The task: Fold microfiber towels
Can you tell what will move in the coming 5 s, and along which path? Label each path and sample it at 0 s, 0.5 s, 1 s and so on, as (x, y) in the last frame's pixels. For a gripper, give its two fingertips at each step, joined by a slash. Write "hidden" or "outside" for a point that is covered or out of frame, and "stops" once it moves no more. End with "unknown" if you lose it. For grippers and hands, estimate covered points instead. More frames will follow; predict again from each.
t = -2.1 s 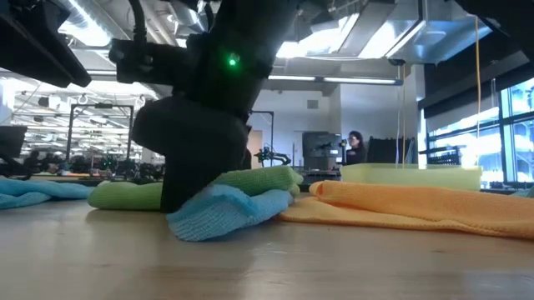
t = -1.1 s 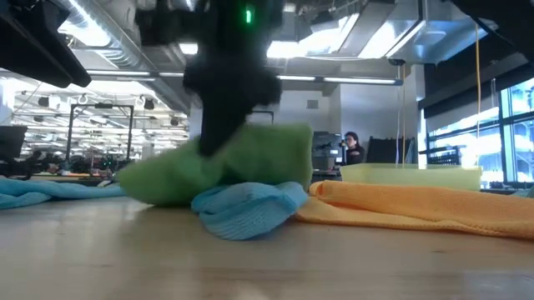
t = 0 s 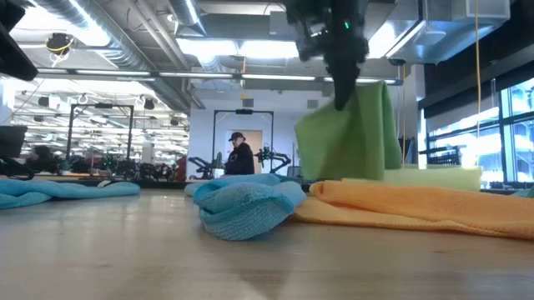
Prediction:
green microfiber towel: (350, 137) (370, 161) (377, 153) (391, 158) (402, 163) hidden hidden hidden hidden hidden hidden
robot's left gripper: (26, 74)/outside (58, 75)/(35, 72) (75, 77)/(58, 76) (74, 78)/(58, 75) (95, 86)/(86, 85) (93, 90)/(84, 89) (100, 90)/(92, 90) (139, 96)/(140, 96) (158, 108)/(160, 111) (207, 138)/(207, 144) (228, 133)/(229, 138)
robot's right gripper: (340, 111)/(340, 111) (365, 145)/(365, 144) (379, 148)/(379, 148) (393, 169)/(392, 169) (390, 171)/(390, 171) (391, 168)/(391, 160) (345, 143)/(347, 144) (315, 130)/(311, 132) (294, 156)/(293, 152) (289, 163)/(293, 166) (306, 169)/(312, 184)

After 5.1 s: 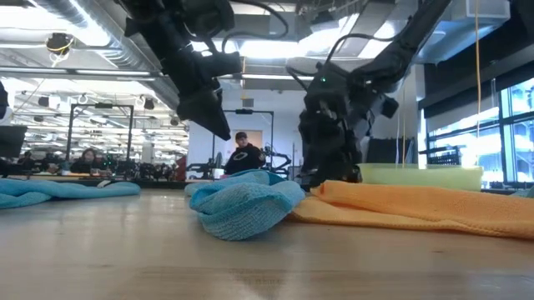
blue microfiber towel: (245, 204) (244, 204) (239, 202) (236, 202) (236, 202) (241, 197) (251, 188) (259, 180) (264, 173) (270, 167) (316, 182)
robot's left gripper: (229, 133)/(229, 139) (227, 128)/(226, 134) (226, 126)/(224, 132) (224, 126)/(222, 132) (223, 127)/(221, 132) (215, 134)/(213, 141) (217, 130)/(216, 137) (231, 124)/(228, 130) (250, 122)/(242, 123) (270, 71)/(254, 57) (262, 88)/(247, 76)
robot's right gripper: (304, 173)/(310, 187) (294, 188)/(302, 201) (286, 176)/(293, 190) (279, 180)/(286, 194) (275, 178)/(275, 178) (306, 163)/(306, 163) (333, 103)/(333, 103) (334, 69)/(334, 69) (349, 45)/(349, 45) (309, 35)/(309, 35) (446, 77)/(445, 78)

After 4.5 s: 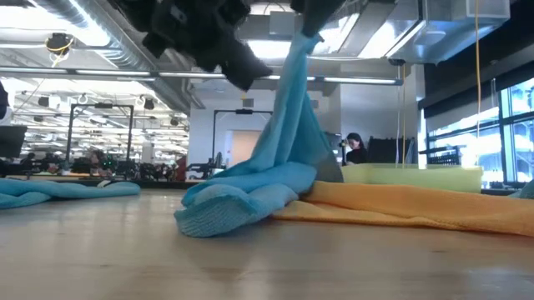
blue microfiber towel: (270, 167) (316, 182) (336, 195) (322, 193) (297, 181) (271, 170) (210, 175) (175, 192) (174, 198) stops
robot's left gripper: (270, 71)/(254, 57) (262, 88)/(247, 76) (303, 35)/(295, 24) (255, 102)/(233, 88) (192, 117)/(148, 100) (127, 129)/(73, 122) (131, 109)/(85, 109) (125, 110)/(83, 108) (105, 103)/(63, 99) (70, 178)/(30, 188) (75, 192)/(42, 204)
robot's right gripper: (309, 35)/(309, 35) (446, 77)/(445, 78) outside outside outside (296, 33)/(296, 34) (206, 72)/(206, 72) (206, 116)/(212, 120) (271, 139)/(267, 145) (243, 158)/(241, 158) (257, 185)/(256, 177)

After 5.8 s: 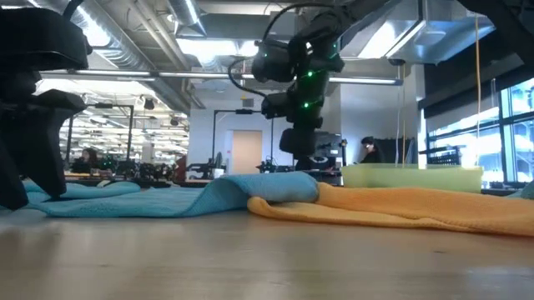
robot's left gripper: (56, 196)/(18, 207) (46, 197)/(2, 211) (52, 204)/(30, 211) (36, 196)/(7, 202) (50, 209)/(18, 218) (61, 211)/(33, 218) (59, 211)/(31, 219) (58, 212)/(30, 219) (109, 192)/(89, 201) (124, 180)/(107, 183) (115, 185)/(98, 188)
robot's right gripper: (297, 159)/(300, 147) (297, 146)/(295, 145) (325, 161)/(321, 154) (336, 157)/(332, 145) (309, 150)/(309, 142) (301, 187)/(303, 177) (303, 198)/(301, 190) (297, 193)/(293, 186) (283, 184)/(282, 180) (292, 186)/(290, 183) (294, 187)/(290, 182)

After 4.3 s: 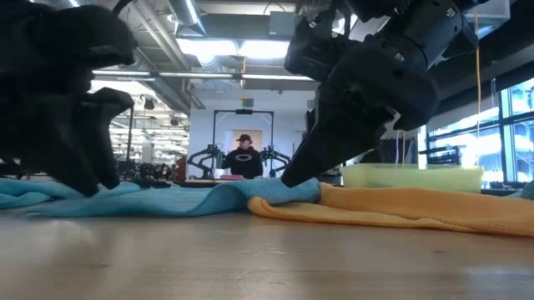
blue microfiber towel: (175, 198) (175, 198) (175, 198) (180, 192) (184, 185) (184, 164) (189, 158) (189, 158) (194, 152) (195, 151) (192, 154)
robot's left gripper: (115, 188)/(96, 194) (114, 185)/(96, 188) (83, 201)/(59, 206) (60, 219)/(35, 226) (114, 165)/(113, 165) (149, 95)/(149, 95) (164, 81)/(164, 81) (167, 83)/(167, 83) (163, 80)/(163, 80) (156, 79)/(156, 79) (152, 77)/(152, 77)
robot's right gripper: (287, 184)/(285, 182) (293, 186)/(290, 182) (291, 186)/(287, 178) (293, 189)/(290, 179) (255, 152)/(259, 151) (226, 146)/(235, 147) (204, 112)/(223, 118) (167, 140)/(199, 130) (225, 162)/(243, 137) (295, 147)/(307, 125) (325, 144)/(338, 125)

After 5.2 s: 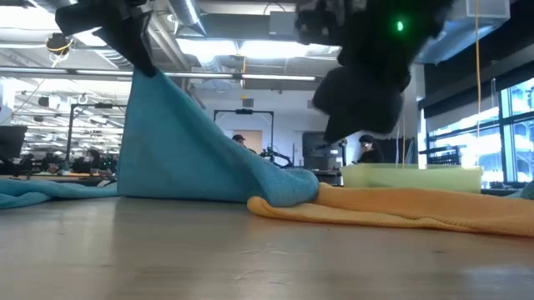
blue microfiber towel: (190, 156) (188, 155) (186, 155) (186, 155) (183, 155) (179, 156) (169, 160) stops
robot's left gripper: (152, 76)/(152, 76) (149, 73)/(149, 73) (149, 73)/(149, 73) (147, 73)/(147, 73) (143, 74)/(143, 74) (138, 76)/(138, 76) (131, 89)/(131, 89) stops
robot's right gripper: (329, 141)/(338, 124) (253, 179)/(264, 170) (245, 187)/(267, 177) (281, 201)/(294, 183) (275, 183)/(275, 180) (264, 182)/(260, 172) (285, 181)/(275, 170) (281, 191)/(272, 178) (279, 191)/(272, 182) (276, 188)/(275, 187) (261, 169)/(260, 168)

